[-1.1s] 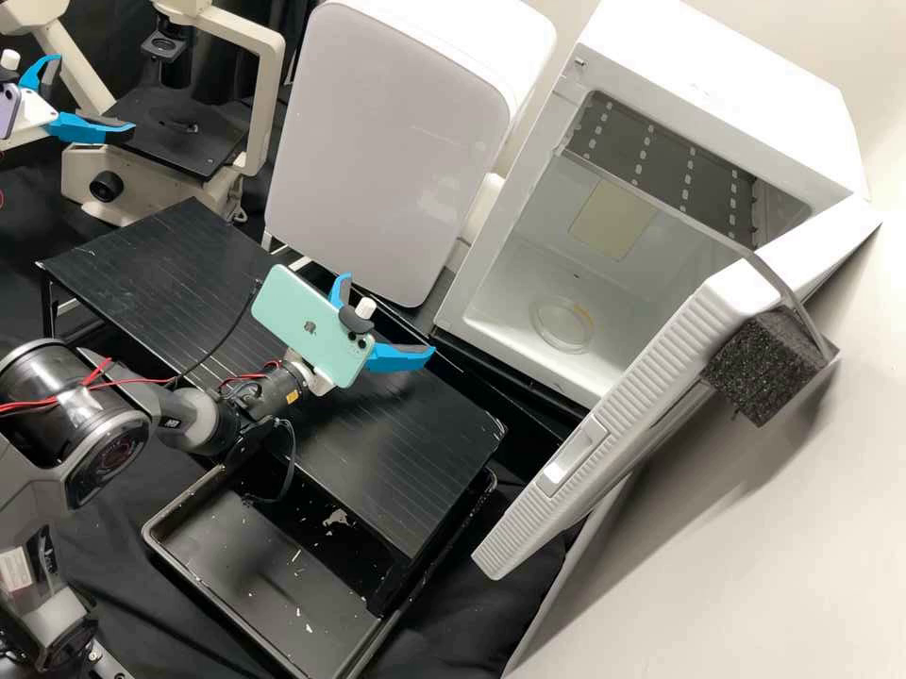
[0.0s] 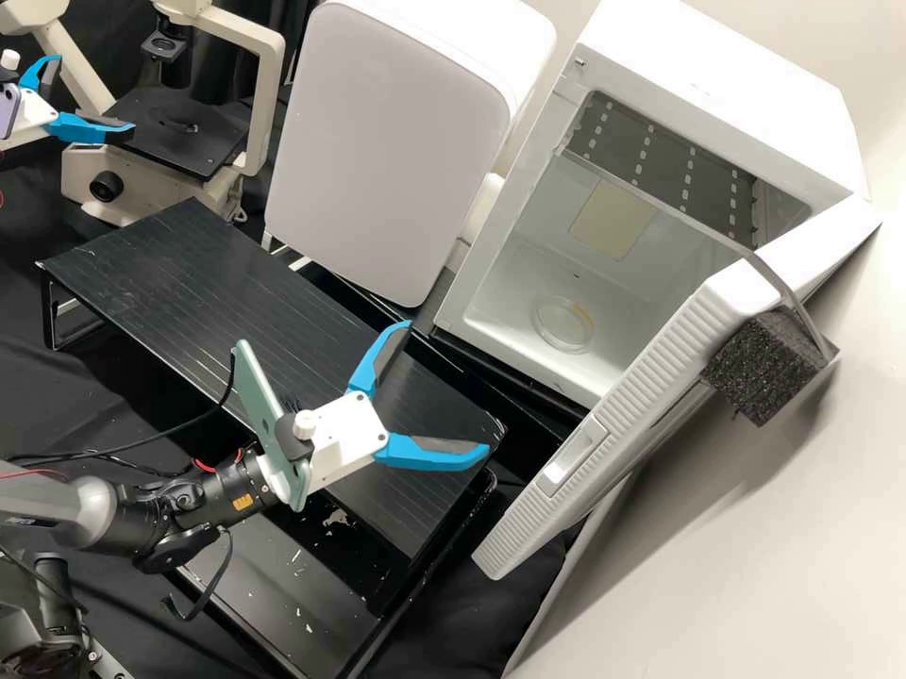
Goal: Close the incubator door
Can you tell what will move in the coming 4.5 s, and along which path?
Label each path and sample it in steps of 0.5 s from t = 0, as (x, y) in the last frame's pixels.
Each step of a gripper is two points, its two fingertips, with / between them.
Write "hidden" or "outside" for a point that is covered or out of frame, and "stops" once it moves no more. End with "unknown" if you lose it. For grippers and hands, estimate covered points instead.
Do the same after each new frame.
white incubator door: (679, 379) (679, 379) (679, 379) (675, 375) (652, 347) (630, 311) (623, 295) stops
robot's right gripper: (477, 456)/(402, 329) (510, 522)/(457, 386) (538, 562)/(496, 420) (537, 555)/(493, 411) (506, 502)/(449, 360) (456, 363)/(348, 248) (427, 342)/(314, 241) (398, 344)/(293, 262) (446, 388)/(359, 291) (481, 378)/(400, 288)

